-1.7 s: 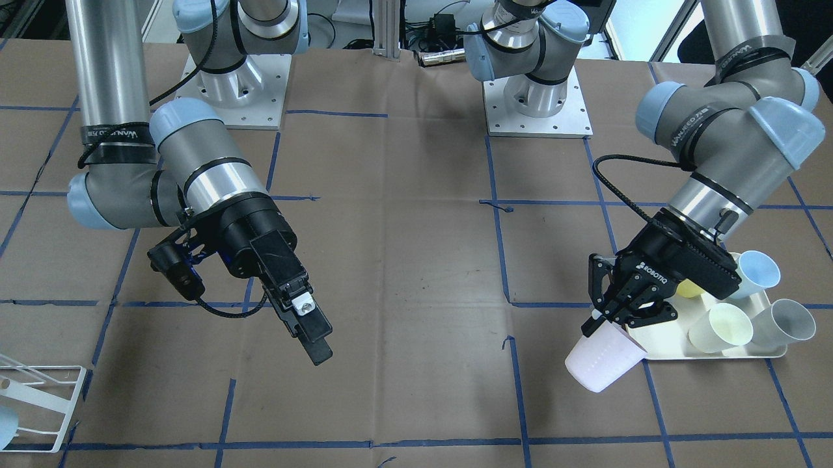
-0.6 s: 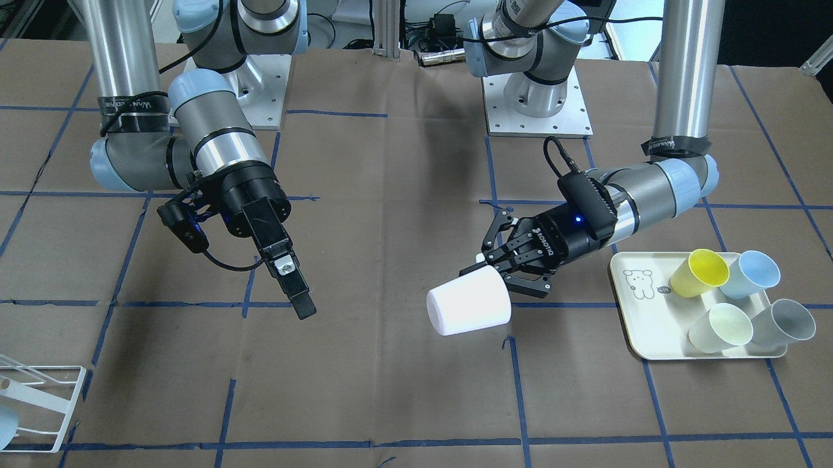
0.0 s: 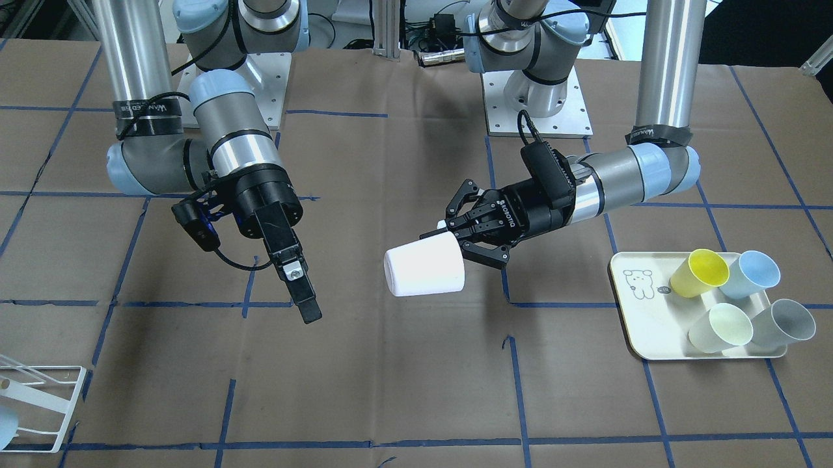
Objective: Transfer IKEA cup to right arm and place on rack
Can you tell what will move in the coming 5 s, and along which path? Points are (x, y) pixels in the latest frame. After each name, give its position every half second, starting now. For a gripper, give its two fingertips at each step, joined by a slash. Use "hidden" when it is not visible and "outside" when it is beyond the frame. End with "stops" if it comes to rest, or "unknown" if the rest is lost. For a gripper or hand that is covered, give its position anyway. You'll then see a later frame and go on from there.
robot's left gripper: (421, 244)/(420, 243) (421, 251)/(420, 249) (415, 259)/(414, 258) (414, 260)/(413, 258) (412, 257)/(412, 255) (412, 254)/(411, 253) (412, 255)/(411, 253) (412, 254)/(411, 253) (412, 254)/(411, 252) (412, 253)/(411, 250) (430, 269)/(410, 229)
robot's right gripper: (304, 304)/(314, 321) (327, 302)/(334, 317) (362, 297)/(365, 310) (370, 301)/(372, 313) (384, 294)/(385, 308) (396, 289)/(395, 304) (403, 288)/(401, 303) (410, 289)/(407, 303) (411, 295)/(410, 305) stops

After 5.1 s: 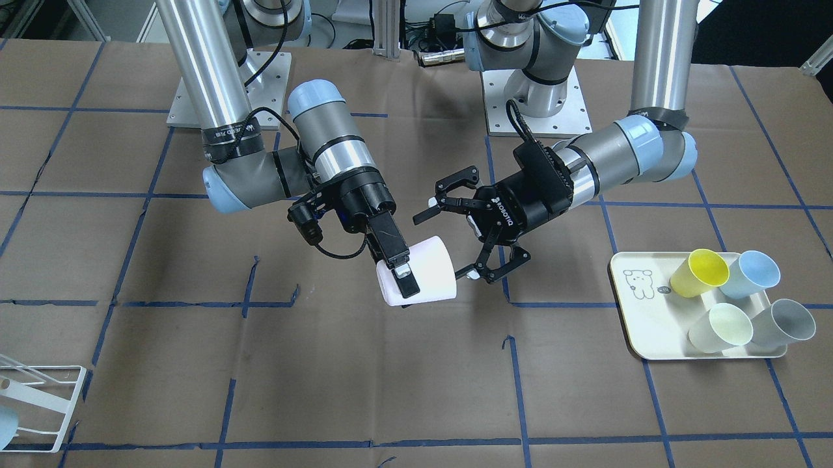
white plastic cup: (416, 273) (395, 284) (363, 300) (328, 316) (299, 328) (275, 338) hidden hidden hidden hidden hidden
robot's left gripper: (440, 276)/(414, 226) (481, 303)/(440, 249) (542, 327)/(493, 280) (614, 335)/(562, 297) (665, 325)/(612, 306) (673, 311)/(620, 304) (649, 281)/(593, 282) (607, 223)/(546, 227) (596, 175)/(537, 179) (597, 173)/(538, 177) (603, 173)/(543, 178)
robot's right gripper: (415, 301)/(413, 309) (415, 301)/(412, 310) (356, 331)/(347, 343) (337, 338)/(325, 352) (307, 347)/(284, 366) (228, 369)/(189, 391) (80, 380)/(25, 403) outside outside outside outside

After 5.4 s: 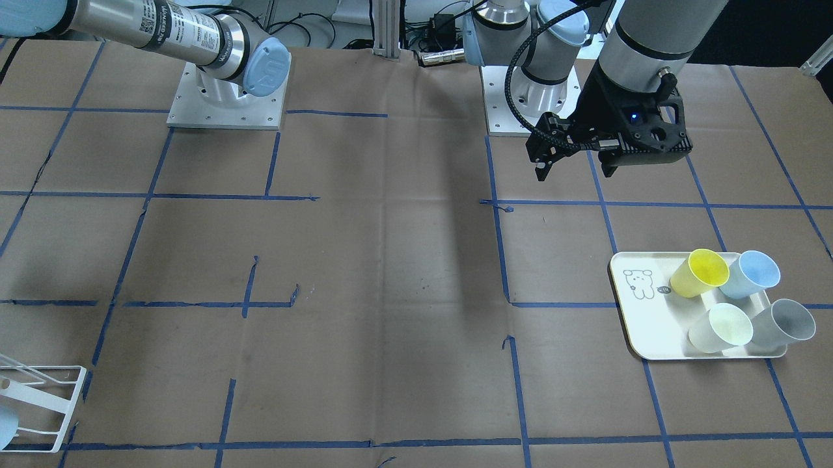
robot's right gripper: outside outside outside outside outside outside outside outside outside (156, 224)/(85, 233) (255, 162)/(188, 166)

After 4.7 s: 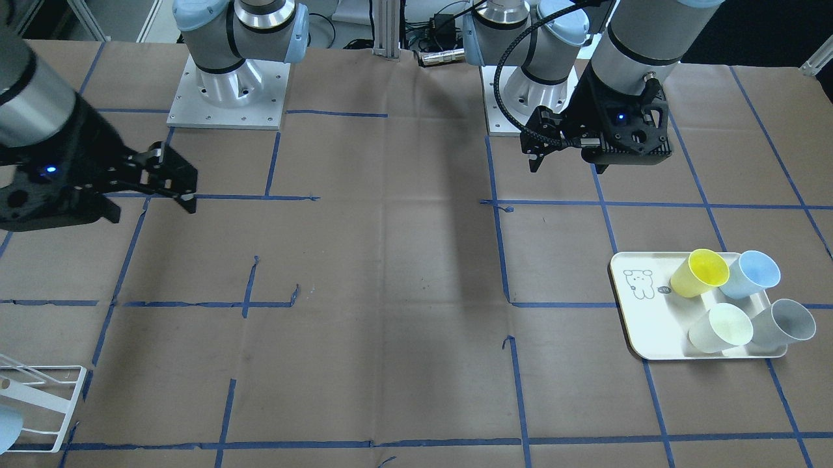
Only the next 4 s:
robot's right gripper: (210, 198)/(141, 206) (269, 142)/(204, 146) (258, 112)/(192, 114) (253, 113)/(190, 113) stops

